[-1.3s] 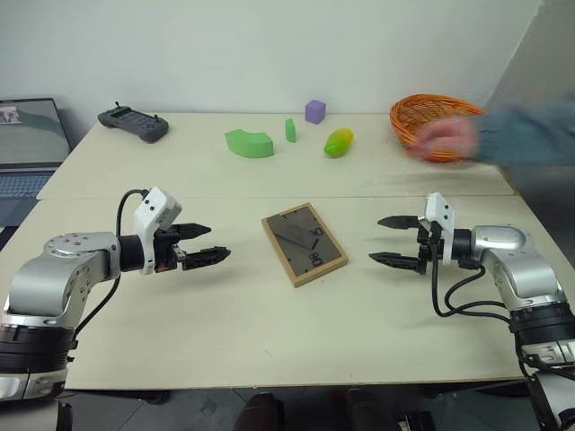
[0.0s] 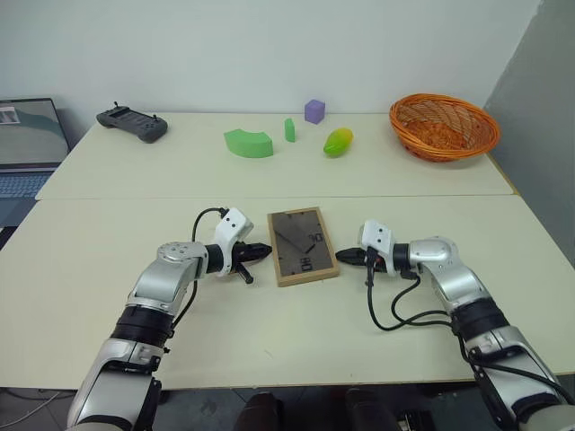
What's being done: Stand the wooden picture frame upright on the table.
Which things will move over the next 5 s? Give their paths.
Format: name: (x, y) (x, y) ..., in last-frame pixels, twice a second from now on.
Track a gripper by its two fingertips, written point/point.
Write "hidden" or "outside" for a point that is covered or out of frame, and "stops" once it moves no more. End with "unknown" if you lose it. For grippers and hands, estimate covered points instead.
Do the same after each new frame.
wooden picture frame: (303, 246) (299, 248) (299, 251) (297, 252) (296, 253) (295, 254) (296, 252) (284, 256) stops
left gripper: (272, 249)/(272, 251) (264, 252)/(265, 252) (256, 256)/(259, 255) (260, 259)/(264, 257) (271, 263)/(274, 260) (281, 268)/(284, 263) (281, 268)/(284, 262) (270, 271)/(271, 266) stops
right gripper: (335, 255)/(335, 257) (334, 255)/(334, 258) (340, 247)/(340, 249) (338, 242)/(338, 244) (329, 245)/(329, 247) (321, 248)/(321, 250) (333, 248)/(332, 251) (321, 212)/(317, 241) (290, 225)/(283, 260) (296, 225)/(287, 258) (296, 230)/(281, 268)

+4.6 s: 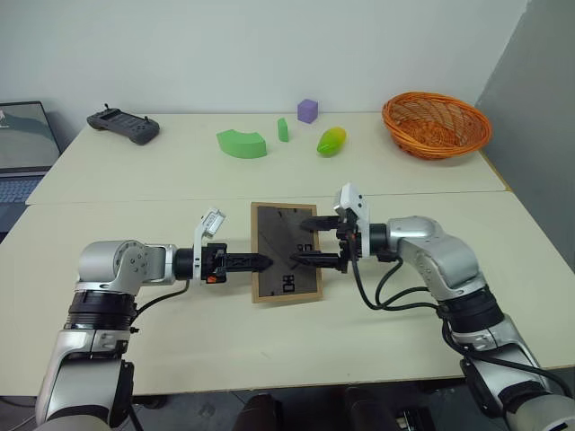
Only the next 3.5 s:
wooden picture frame: (286, 251) (284, 253) (285, 256) (295, 257) (301, 256) (305, 236) (298, 198) (296, 203)
left gripper: (271, 268)/(273, 262) (270, 268)/(271, 263) (270, 272)/(272, 266) (278, 273)/(280, 267) (281, 272)/(283, 267) (254, 242)/(265, 247) (227, 201)/(250, 223) (222, 189)/(249, 218)
right gripper: (299, 224)/(289, 257) (295, 232)/(279, 271) (324, 222)/(319, 255) (323, 213)/(326, 243) (314, 228)/(316, 244) (315, 219)/(315, 228) (307, 204)/(305, 210) (304, 217)/(302, 223)

